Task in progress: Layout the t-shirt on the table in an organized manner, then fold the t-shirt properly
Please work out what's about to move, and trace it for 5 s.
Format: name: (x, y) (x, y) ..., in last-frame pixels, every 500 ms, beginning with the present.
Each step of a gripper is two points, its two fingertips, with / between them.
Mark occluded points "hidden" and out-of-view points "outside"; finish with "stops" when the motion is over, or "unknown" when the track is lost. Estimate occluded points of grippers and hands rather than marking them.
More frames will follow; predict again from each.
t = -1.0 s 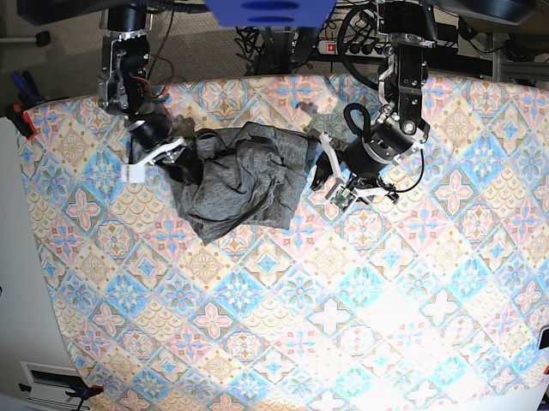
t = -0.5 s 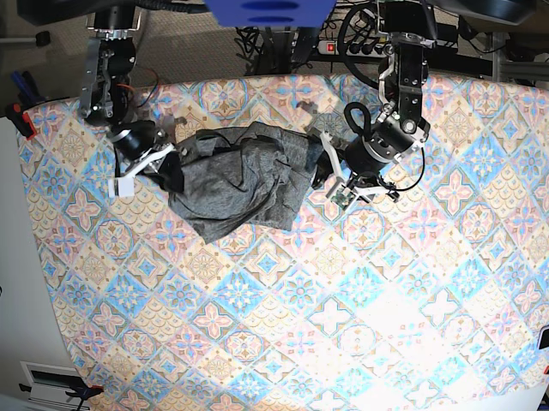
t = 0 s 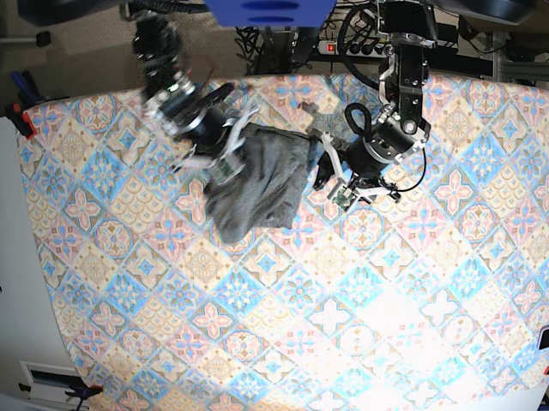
grey t-shirt: (256, 180) (262, 176) (268, 171) (270, 169) (267, 168) (264, 167) stops
robot's left gripper: (328, 204)/(312, 193) (327, 204)/(312, 192) (269, 206)/(255, 190) (276, 206)/(264, 195) (255, 230)/(242, 215) (261, 235)/(247, 220) (268, 228)/(260, 219) (306, 176)/(306, 176) (322, 114)/(322, 114) (333, 58)/(333, 58) (328, 33)/(328, 33)
robot's right gripper: (239, 162)/(236, 164) (272, 120)/(270, 122) (277, 117)/(265, 132) (252, 133)/(238, 149) (226, 148)/(210, 161) (266, 142)/(251, 158) (193, 196)/(171, 203) (92, 189)/(92, 189) (74, 130)/(74, 130) (111, 63)/(111, 63) (154, 30)/(153, 30)

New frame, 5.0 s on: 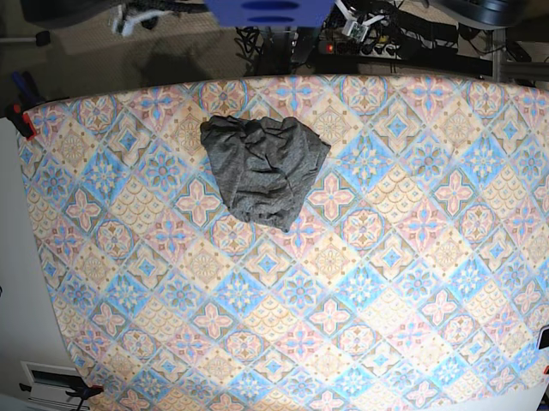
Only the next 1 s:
robot's left gripper: (328, 33)/(328, 33) (363, 30)/(363, 30) (391, 47)/(391, 47)
robot's right gripper: (154, 30)/(153, 30) (157, 44)/(157, 44) (171, 48)/(171, 48)

